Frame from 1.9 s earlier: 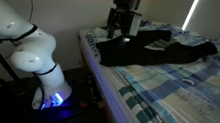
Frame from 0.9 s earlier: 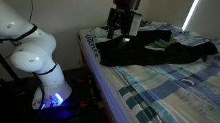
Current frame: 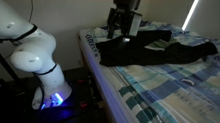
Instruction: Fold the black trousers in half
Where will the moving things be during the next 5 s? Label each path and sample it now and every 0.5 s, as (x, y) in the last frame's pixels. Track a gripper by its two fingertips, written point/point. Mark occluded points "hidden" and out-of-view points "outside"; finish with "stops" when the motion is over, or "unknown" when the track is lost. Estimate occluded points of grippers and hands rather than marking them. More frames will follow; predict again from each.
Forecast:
gripper: (121, 48)/(110, 39) (126, 44)/(114, 36) (135, 37)/(119, 31) (137, 38)/(122, 31) (152, 45)/(139, 36) (150, 47)/(139, 37) (144, 49)/(136, 38) (151, 52)/(144, 42) (155, 52)/(148, 42) (157, 54)/(151, 44) (167, 57)/(159, 47)

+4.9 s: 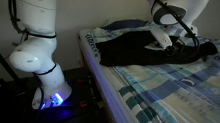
black trousers: (146, 51) (146, 51) (146, 51) (146, 51) (146, 51) (146, 50) (146, 49) (144, 48) (142, 46) (140, 45) (138, 44)
gripper: (166, 56)/(158, 47) (173, 60)/(165, 50) (173, 63)/(165, 53) (173, 64)/(166, 54) (171, 62)/(165, 52) (166, 60)/(163, 52) (163, 56)/(162, 54) (160, 42)/(159, 42) (150, 35)/(150, 35) (146, 30)/(145, 30) (140, 26)/(139, 25)

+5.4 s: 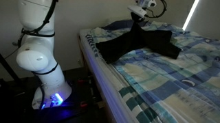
gripper: (135, 25)/(134, 25) (137, 25)/(136, 24) (135, 27)/(134, 27) (130, 27)/(130, 27) (129, 27)/(129, 27) (132, 27)/(128, 26) (136, 21)/(129, 19) (142, 18)/(133, 15) (140, 24)/(132, 20) (130, 30)/(123, 25) (128, 30)/(120, 25)

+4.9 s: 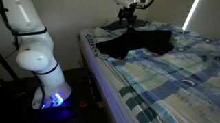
gripper: (128, 30)/(120, 25) (129, 32)/(121, 27) (130, 39)/(124, 33) (126, 48)/(120, 41) (125, 54)/(117, 46) (124, 57)/(115, 49) (120, 58)/(116, 54) (122, 59)/(115, 52) (119, 61)/(115, 56) (118, 57)/(117, 56) (118, 46)/(117, 46)

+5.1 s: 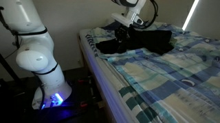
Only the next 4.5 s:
gripper: (117, 45)/(117, 44) (112, 37)/(111, 37) (106, 35)/(105, 34) (105, 33)/(104, 33) (105, 33)/(104, 33) (99, 35)/(98, 35) (92, 34)/(91, 34) (91, 36)/(90, 36) (93, 38)/(87, 36) (96, 34)/(87, 31)

